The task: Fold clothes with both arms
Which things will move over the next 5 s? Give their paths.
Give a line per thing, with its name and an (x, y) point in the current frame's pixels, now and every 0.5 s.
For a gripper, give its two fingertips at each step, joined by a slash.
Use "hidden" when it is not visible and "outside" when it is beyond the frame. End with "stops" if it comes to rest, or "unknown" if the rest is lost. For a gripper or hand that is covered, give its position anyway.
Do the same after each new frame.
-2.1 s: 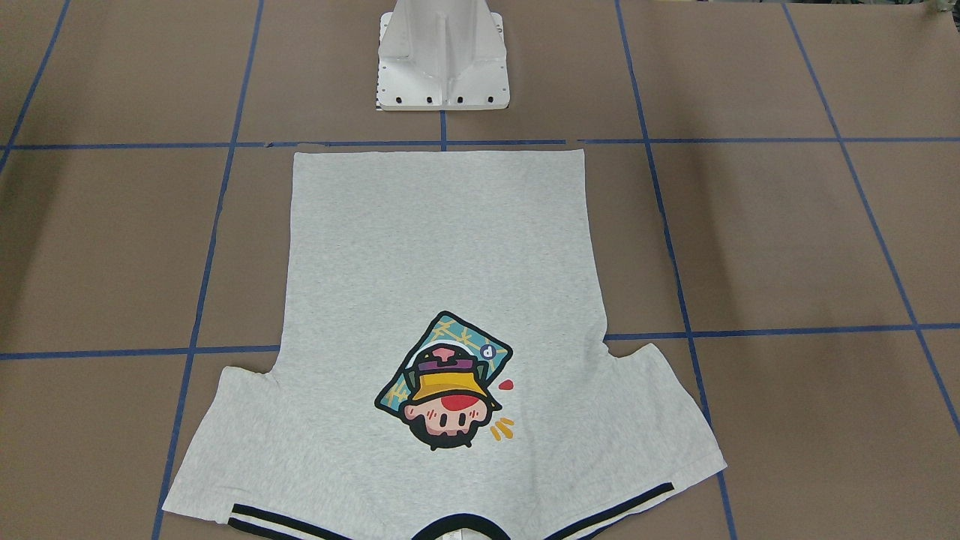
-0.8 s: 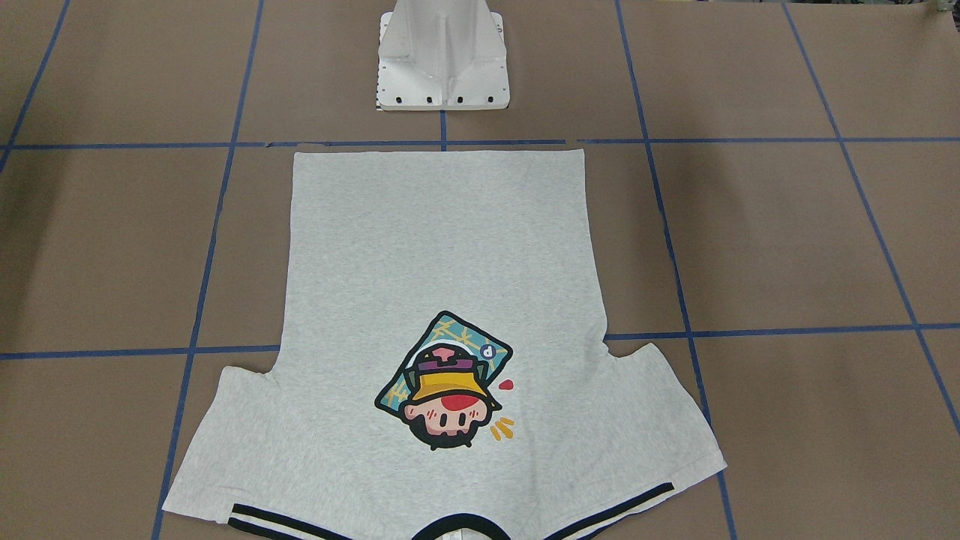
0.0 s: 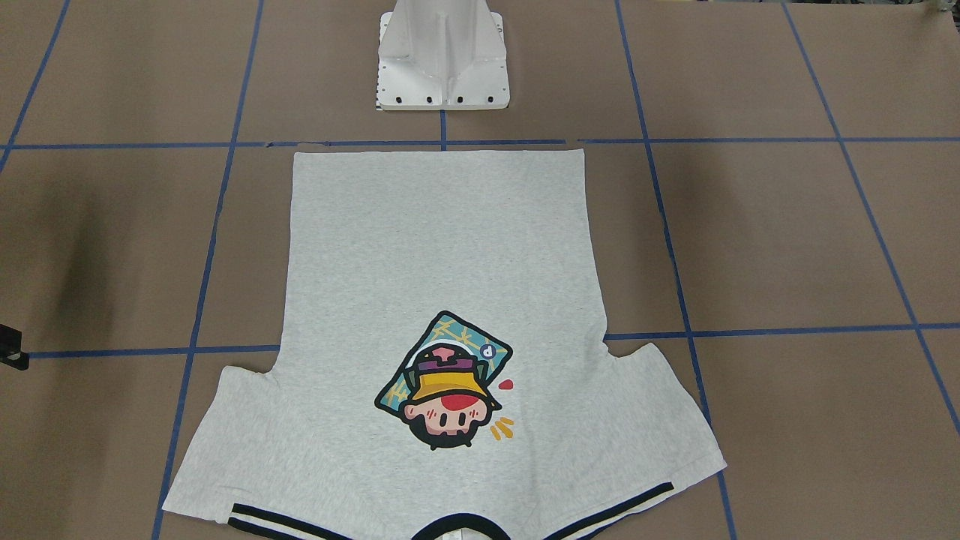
robot's right gripper: (22, 362)/outside (133, 399)/(68, 415) (196, 453)/(128, 467) (199, 481)/(132, 497) (193, 492)/(131, 505) (187, 500)/(147, 508) (188, 498)/(150, 506) (188, 497)/(155, 504) (186, 498)/(158, 503) (176, 503)/(173, 504) (194, 499)/(191, 499)

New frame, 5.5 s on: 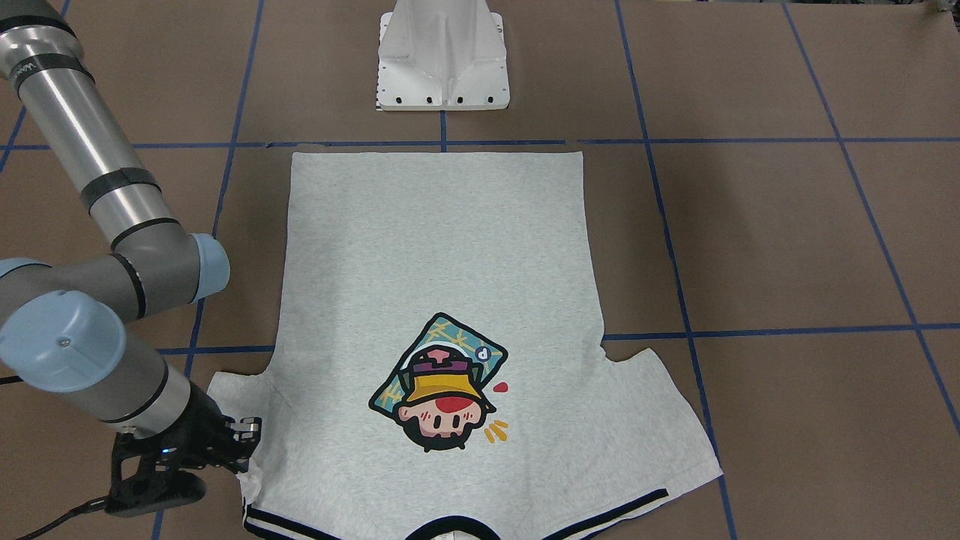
robot's left gripper: outside outside outside outside outside outside (900, 291)/(842, 284) (820, 364)/(767, 365) (810, 448)/(755, 454) (740, 461)/(690, 472) (729, 462)/(685, 473)
robot's right gripper: (237, 469)/(234, 469) (313, 462)/(311, 462) (342, 488)/(340, 488) (351, 487)/(346, 487) (379, 482)/(332, 486) (380, 440)/(311, 445) (320, 376)/(252, 378) (283, 336)/(214, 338) (251, 301)/(180, 301) (251, 294)/(181, 295) (255, 292)/(185, 293)

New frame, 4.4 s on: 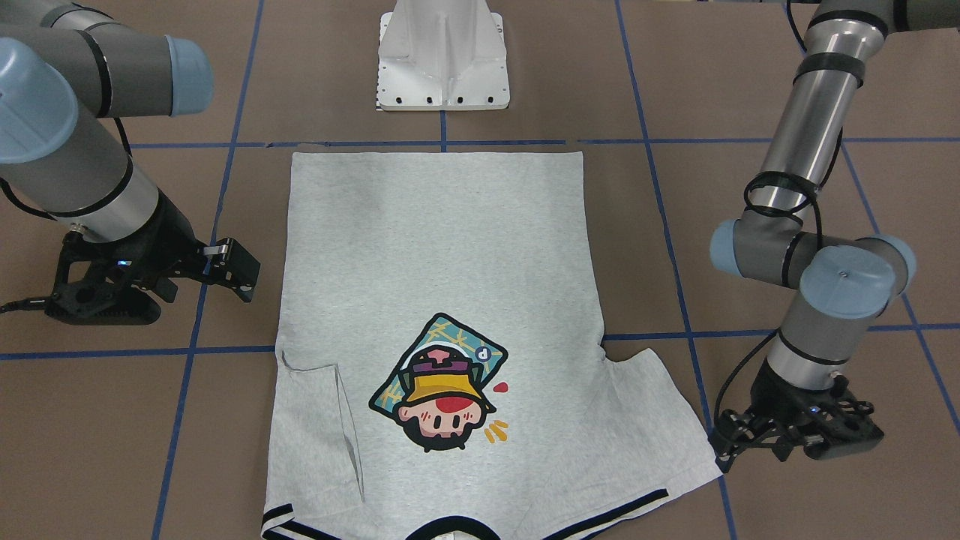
robot's left gripper: (757, 461)/(704, 471) (729, 461)/(683, 472) (730, 465)/(693, 474) (724, 469)/(700, 475) (717, 472)/(701, 476) (704, 475)/(699, 476) (700, 479)/(700, 479) (683, 471)/(683, 471) (630, 452)/(629, 452) (576, 467)/(575, 467) (571, 492)/(570, 493)

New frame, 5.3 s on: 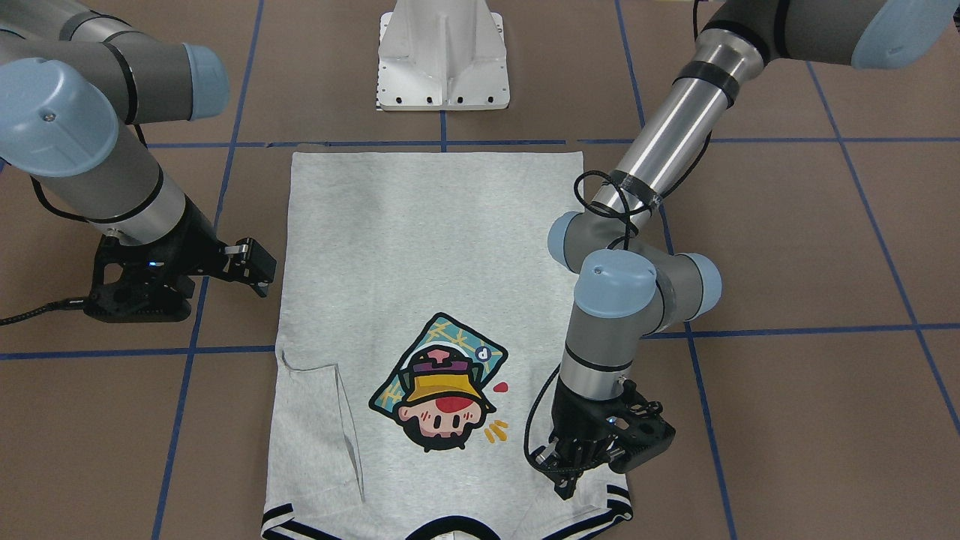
robot's left gripper: (562, 496)/(562, 496) (567, 492)/(551, 500) (573, 473)/(520, 493) (586, 418)/(534, 428) (637, 334)/(587, 338) (681, 261)/(629, 255) (679, 243)/(626, 234) stops
robot's right gripper: (264, 291)/(196, 292) (265, 290)/(197, 292) (266, 288)/(199, 290) (269, 255)/(203, 259) (291, 217)/(228, 223) (317, 189)/(264, 196) (327, 166)/(279, 167) (319, 157)/(273, 157) (316, 157)/(277, 157) stops

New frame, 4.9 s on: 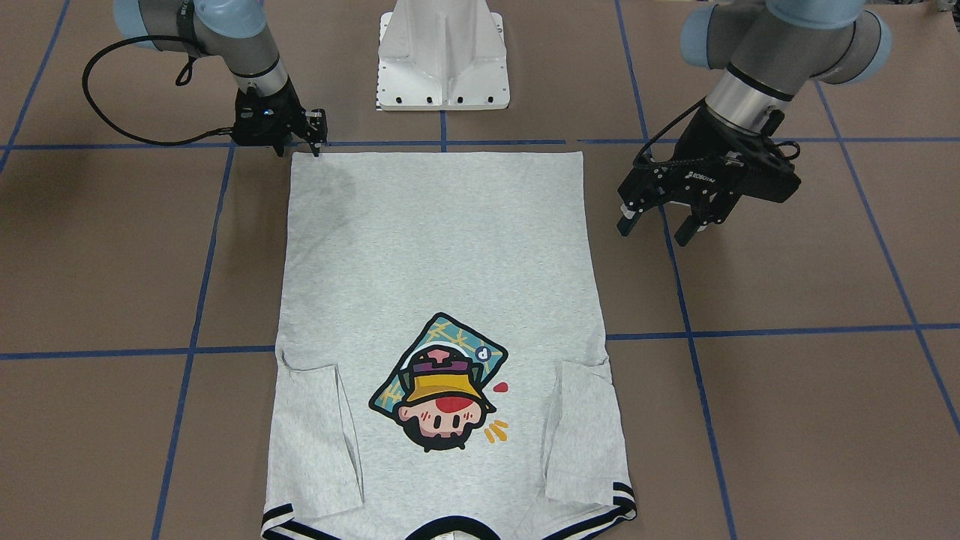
robot's left gripper: (676, 244)/(622, 234) (676, 245)/(623, 235) (676, 246)/(623, 236) (676, 246)/(623, 237) (676, 246)/(623, 236) (676, 246)/(623, 236) (676, 246)/(623, 236) (678, 225)/(629, 218) (630, 163)/(589, 162) (601, 152)/(561, 156) (592, 155)/(556, 161)
robot's right gripper: (316, 154)/(283, 155) (310, 156)/(286, 156) (307, 156)/(287, 156) (307, 157)/(288, 156) (307, 159)/(288, 158) (304, 158)/(290, 158) (301, 153)/(300, 153) (307, 152)/(306, 152) (310, 152)/(309, 152) (311, 152)/(310, 152) (318, 152)/(317, 152)

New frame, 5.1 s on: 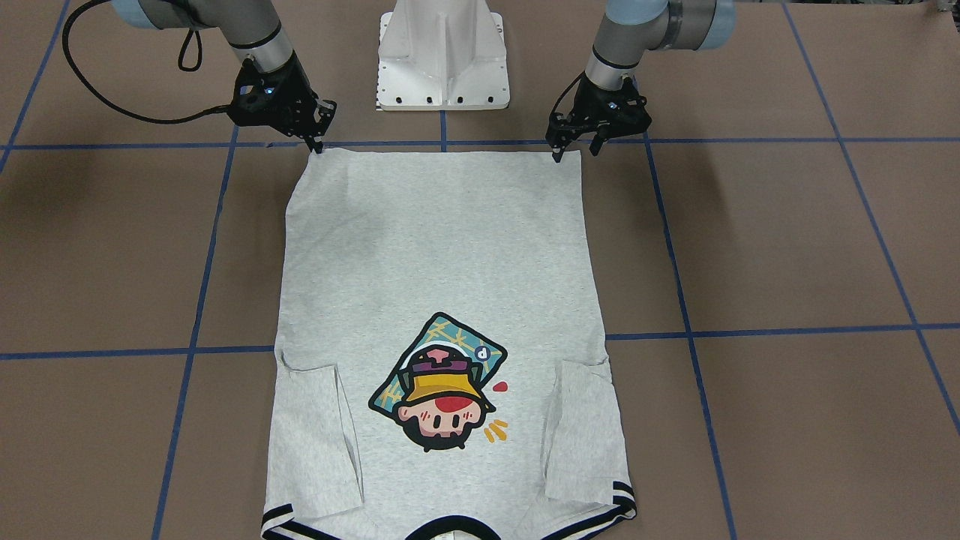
grey printed T-shirt: (442, 353) (442, 353) (442, 353) (442, 353) (442, 353) (442, 352) (442, 349) (442, 345) (440, 309) (437, 268) (435, 245)
robot's left gripper: (591, 156)/(555, 162) (589, 158)/(557, 164) (585, 159)/(559, 163) (579, 158)/(559, 162) (574, 158)/(557, 160) (572, 159)/(559, 161) (564, 158)/(563, 159) (561, 136)/(560, 136) (543, 79)/(542, 79) (543, 37)/(542, 37) (543, 43)/(542, 43)
robot's right gripper: (318, 152)/(317, 152) (317, 153)/(316, 153) (317, 154)/(316, 154) (315, 156)/(314, 156) (313, 156)/(312, 156) (313, 157)/(312, 157) (313, 156)/(312, 156) (308, 132)/(307, 132) (285, 76)/(284, 76) (276, 31)/(275, 31) (282, 64)/(281, 64)

